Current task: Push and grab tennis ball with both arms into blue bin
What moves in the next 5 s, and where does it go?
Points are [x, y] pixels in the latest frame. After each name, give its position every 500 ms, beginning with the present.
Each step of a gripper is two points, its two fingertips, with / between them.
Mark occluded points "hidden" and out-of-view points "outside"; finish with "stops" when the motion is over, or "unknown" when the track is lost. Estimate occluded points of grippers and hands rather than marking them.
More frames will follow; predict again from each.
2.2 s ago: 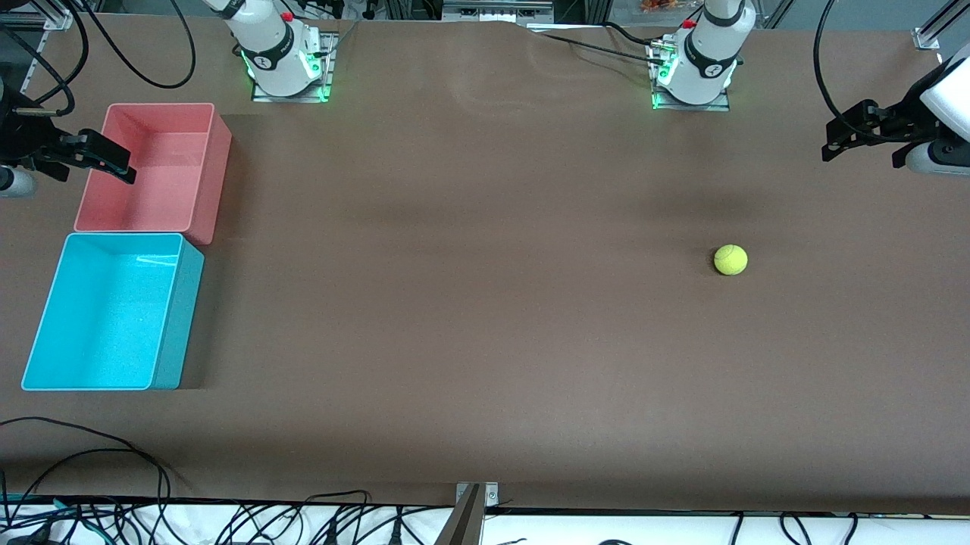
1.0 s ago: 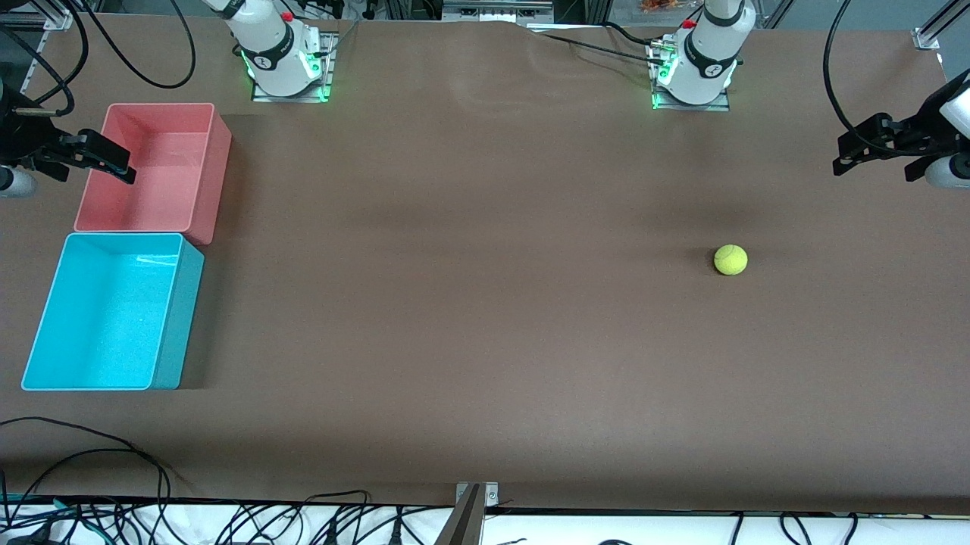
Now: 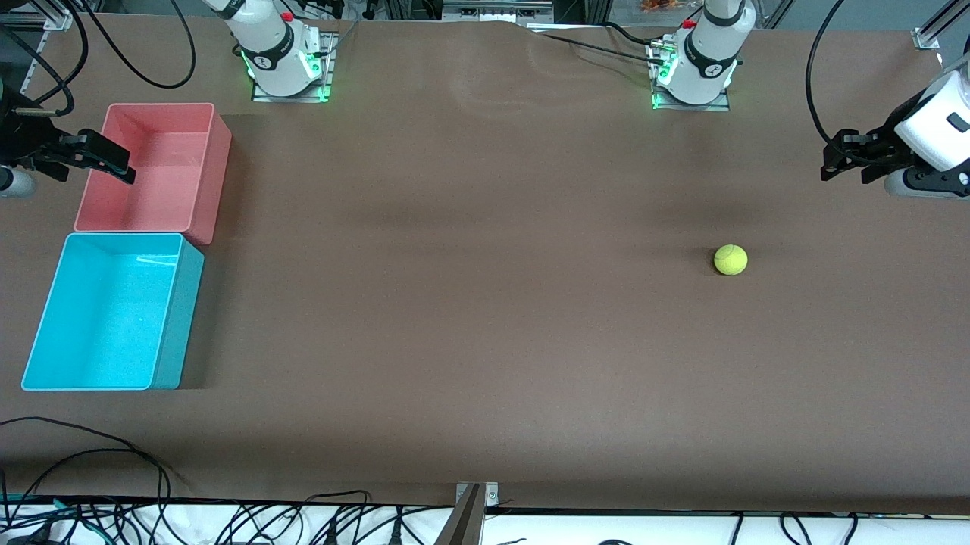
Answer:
robot's left gripper: [827, 174]/[861, 176] [841, 181]/[842, 181] [844, 179]/[845, 180] [845, 214]/[845, 214] [809, 239]/[809, 239] [788, 248]/[788, 249] [772, 262]/[772, 262] [765, 263]/[766, 263] [763, 263]/[763, 263] [756, 264]/[756, 264] [755, 268]/[755, 268]

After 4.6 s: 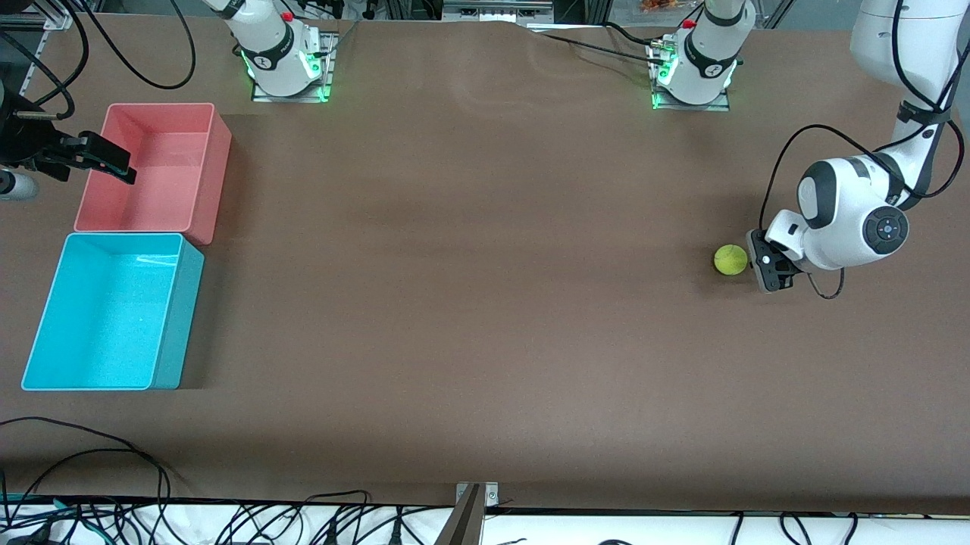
yellow-green tennis ball: [731, 260] [731, 260] [729, 260] [665, 256] [593, 247] [522, 237] [462, 227] [424, 216] [403, 207] [396, 202] [393, 198]
robot's left gripper: [756, 266]/[756, 266] [754, 267]/[754, 268] [751, 264]/[751, 264] [686, 265]/[686, 265] [696, 267]/[696, 268] [741, 258]/[741, 258] [777, 211]/[778, 211] [806, 145]/[811, 147] [824, 98]/[868, 106] [828, 80]/[899, 88] [833, 83]/[902, 87]
robot's right gripper: [70, 176]/[130, 178] [70, 176]/[129, 178] [70, 176]/[129, 178] [70, 176]/[129, 178] [81, 178]/[141, 179] [176, 181]/[232, 172] [263, 191]/[312, 178] [333, 199]/[377, 191] [364, 200]/[405, 197] [372, 199]/[411, 198] [369, 192]/[407, 191]

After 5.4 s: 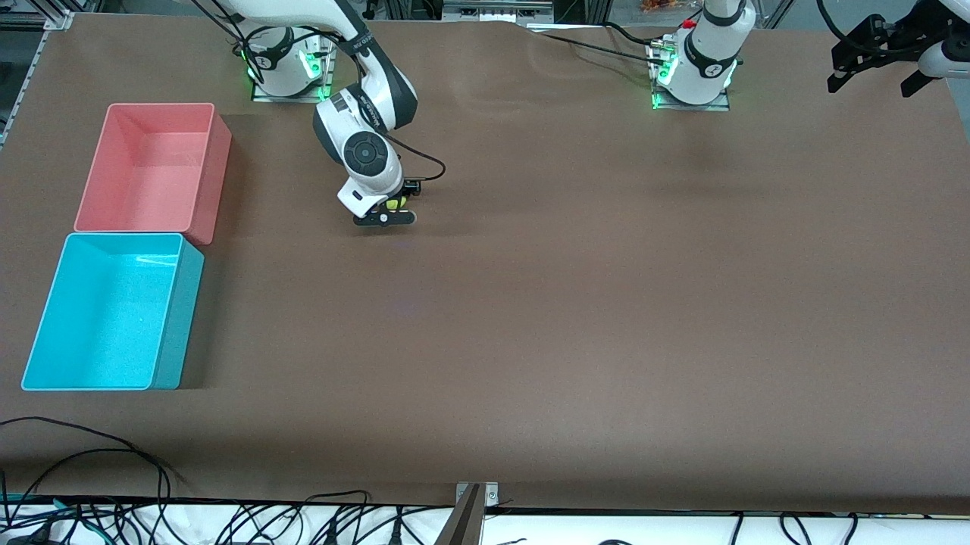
yellow-green tennis ball: [393, 198] [379, 198] [273, 195] [159, 204] [117, 234] [148, 262] [154, 264] [160, 265] stops
robot's left gripper: [833, 87]/[901, 91] [842, 98]/[912, 102] [849, 120]/[919, 123] [853, 122]/[924, 125] [852, 124]/[923, 127] [853, 127]/[924, 129] stops
robot's right gripper: [379, 195]/[405, 194] [356, 194]/[384, 193] [243, 196]/[274, 191] [129, 209]/[160, 197] [105, 246]/[135, 230] [141, 270]/[165, 254] [138, 269]/[170, 246] [131, 272]/[163, 247] [107, 273]/[139, 244] [108, 272]/[139, 241] [144, 261]/[179, 236]

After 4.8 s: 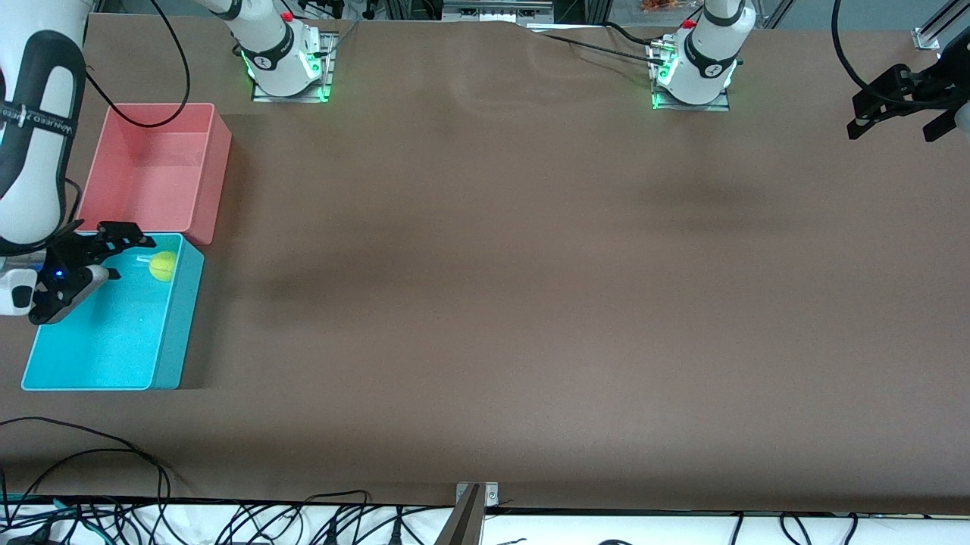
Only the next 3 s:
robot's right gripper: [124, 271]/[156, 242] [157, 247]/[199, 228] [151, 217]/[200, 213] [91, 174]/[146, 173] [58, 162]/[117, 161] stops

